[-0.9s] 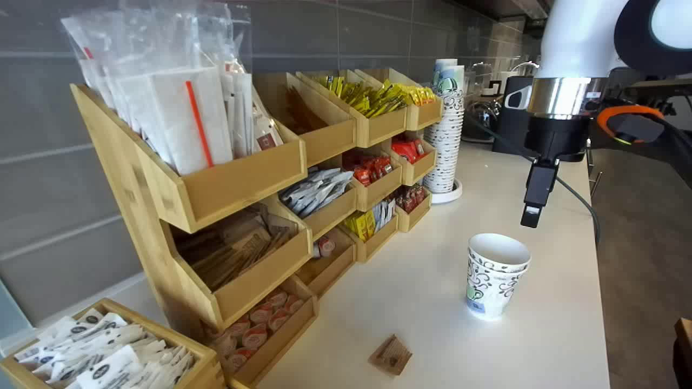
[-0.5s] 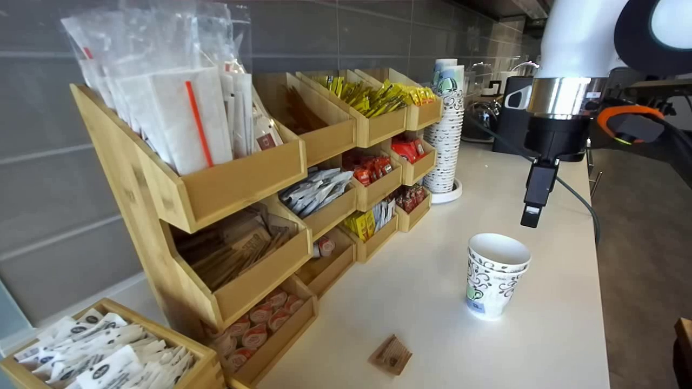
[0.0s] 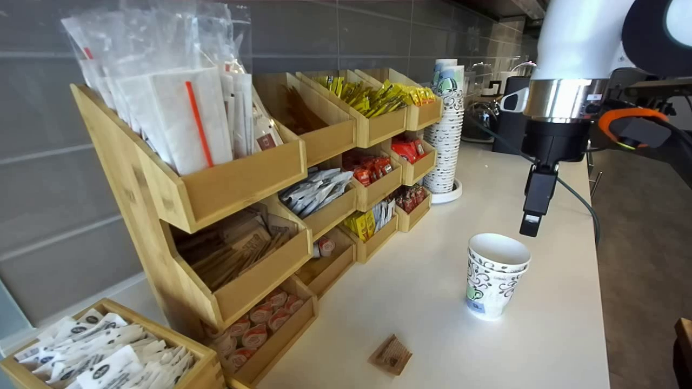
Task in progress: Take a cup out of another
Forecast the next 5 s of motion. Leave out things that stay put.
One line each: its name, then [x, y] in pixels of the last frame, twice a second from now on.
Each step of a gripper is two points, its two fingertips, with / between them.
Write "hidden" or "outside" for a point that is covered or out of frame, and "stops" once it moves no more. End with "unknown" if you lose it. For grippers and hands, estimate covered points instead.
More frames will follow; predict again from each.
patterned white paper cup: [495, 271] [495, 271] [495, 271] [495, 271] [495, 271] [494, 271] [488, 268] [483, 258] [483, 238] [487, 215] [500, 185]
patterned white paper cup: [494, 281] [494, 281] [494, 281] [494, 281] [494, 281] [493, 281] [488, 278] [482, 274] [481, 271] stops
gripper: [532, 213]/[527, 233] [531, 228]/[526, 247] [527, 240]/[524, 248] [516, 235]/[513, 242] [511, 230]/[501, 246] [500, 239]/[496, 246] [494, 238]/[494, 239] [491, 229]/[490, 230] [490, 212]/[490, 212] [498, 185]/[497, 186] [515, 150]/[514, 150]

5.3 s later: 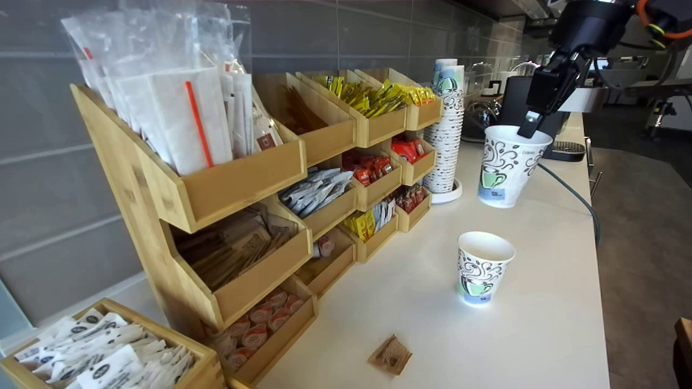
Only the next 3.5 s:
patterned white paper cup: [509, 165] [519, 169] [523, 201] [516, 216] [510, 226] [507, 230] [505, 235] [506, 241]
gripper: [525, 137]/[525, 137] [537, 143]/[536, 143] [538, 175]/[537, 175] [532, 195]/[532, 195] [523, 202]/[522, 202] [520, 205]/[520, 206] [519, 213]/[518, 213] [519, 218]/[517, 219]

